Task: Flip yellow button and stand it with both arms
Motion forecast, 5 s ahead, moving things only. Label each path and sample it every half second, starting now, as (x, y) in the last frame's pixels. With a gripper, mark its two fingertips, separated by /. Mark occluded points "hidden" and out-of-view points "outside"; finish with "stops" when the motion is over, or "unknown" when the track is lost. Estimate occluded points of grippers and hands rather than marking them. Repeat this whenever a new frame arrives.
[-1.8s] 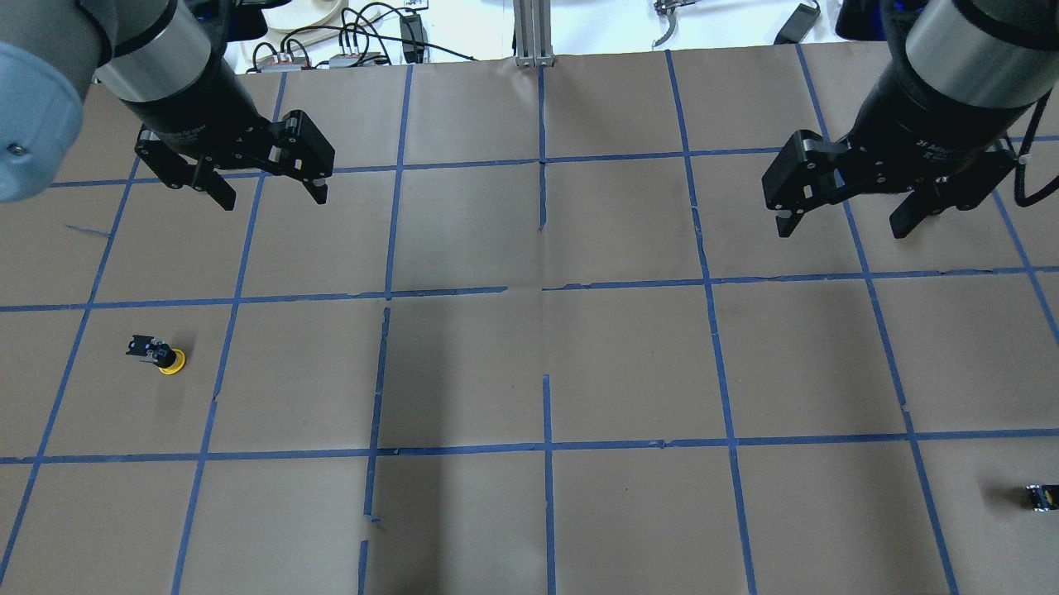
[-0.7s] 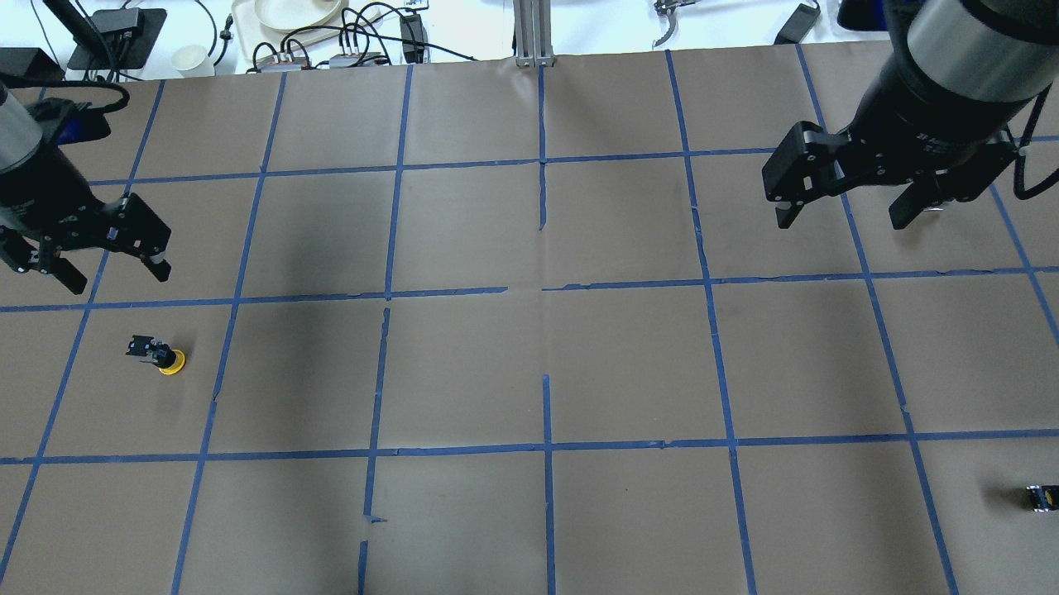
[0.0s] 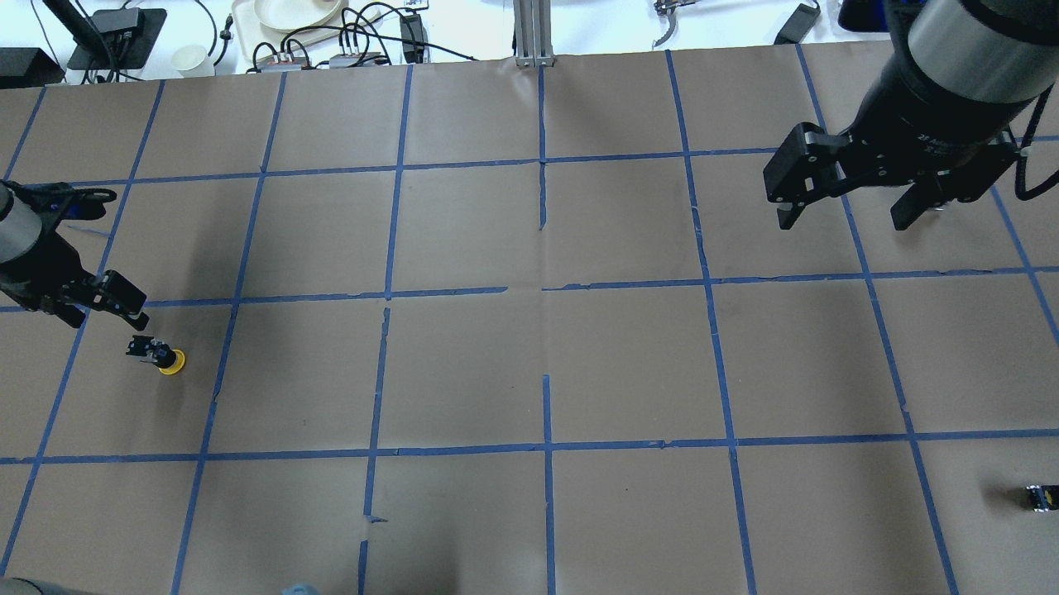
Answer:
yellow push button: (157, 354) (157, 354) (157, 354) (199, 328) (309, 289) (429, 229) (483, 196) (547, 155) (602, 120) stops
robot's left gripper: (84, 322)/(143, 324) (111, 349)/(164, 351) (129, 353)/(156, 354) (157, 332)/(179, 331) (287, 295)/(300, 286) (420, 249)/(424, 233) (461, 229)/(458, 209) (540, 181)/(532, 156) (584, 155)/(574, 128) stops
robot's right gripper: (786, 221)/(891, 222) (789, 223)/(893, 223) (787, 231)/(891, 232) (786, 230)/(890, 230) (783, 222)/(885, 224) (782, 218)/(885, 220) (773, 192)/(871, 217) (705, 141)/(779, 207) (672, 96)/(732, 182) (661, 58)/(719, 158) (631, 46)/(682, 152)

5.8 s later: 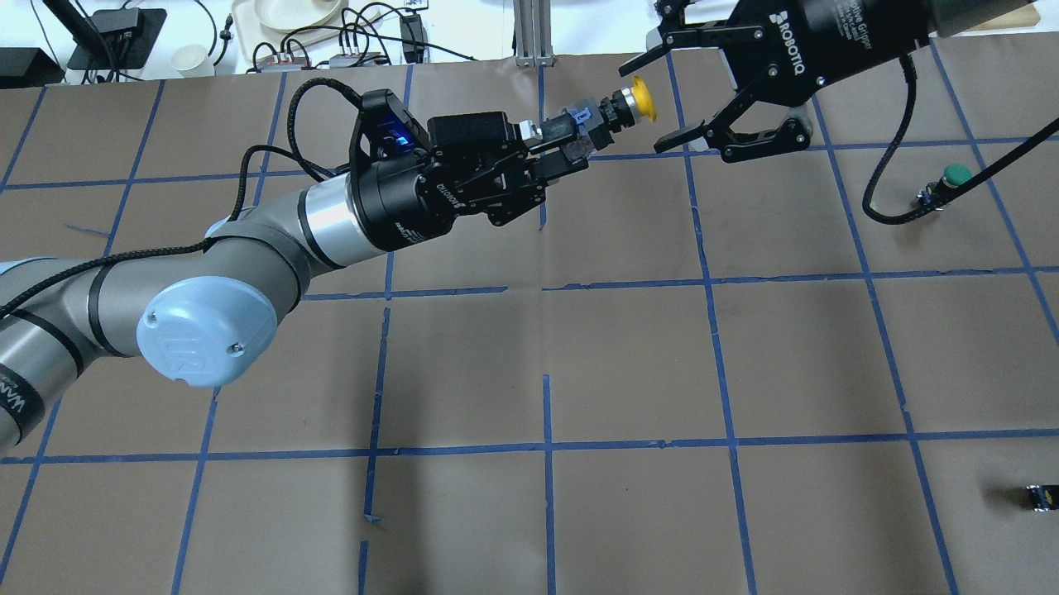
yellow push button: (611, 119) (611, 118) (611, 119) (611, 121) (611, 121) (621, 119) (648, 119) (778, 161) (887, 236) (950, 284) (982, 300)
robot's left gripper: (588, 154)/(578, 128) (588, 154)/(578, 129) (588, 155)/(578, 130) (588, 156)/(578, 131) (590, 163)/(580, 138) (590, 171)/(575, 134) (585, 181)/(561, 110) (549, 202)/(579, 132) (404, 268)/(474, 231) (287, 256)/(369, 246) (271, 238)/(354, 231)
robot's right gripper: (623, 73)/(655, 144) (618, 68)/(647, 138) (620, 73)/(646, 136) (621, 74)/(646, 136) (621, 82)/(640, 130) (624, 80)/(642, 127) (669, 76)/(687, 121) (787, 119)/(812, 152) (881, 212)/(915, 230) (938, 262)/(973, 276) (968, 280)/(1002, 294)

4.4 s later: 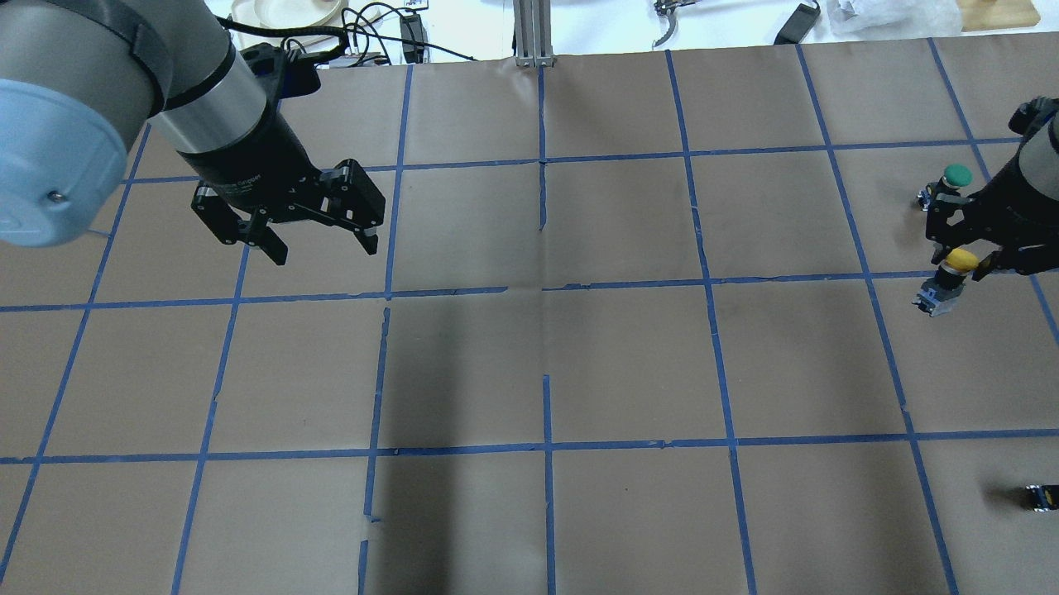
yellow push button: (947, 283) (979, 298) (989, 308) (988, 314) (986, 320) stops
robot's left gripper: (291, 262)/(373, 251) (272, 239)/(355, 232) stops
robot's right gripper: (933, 259)/(968, 273) (965, 278)/(999, 293) (979, 288)/(1012, 303) (982, 300)/(1012, 317) (983, 308)/(1015, 326) (971, 301)/(1043, 338) (965, 279)/(1050, 316) (875, 257)/(972, 281) (769, 284)/(867, 290) (765, 294)/(862, 297) (767, 295)/(864, 298)

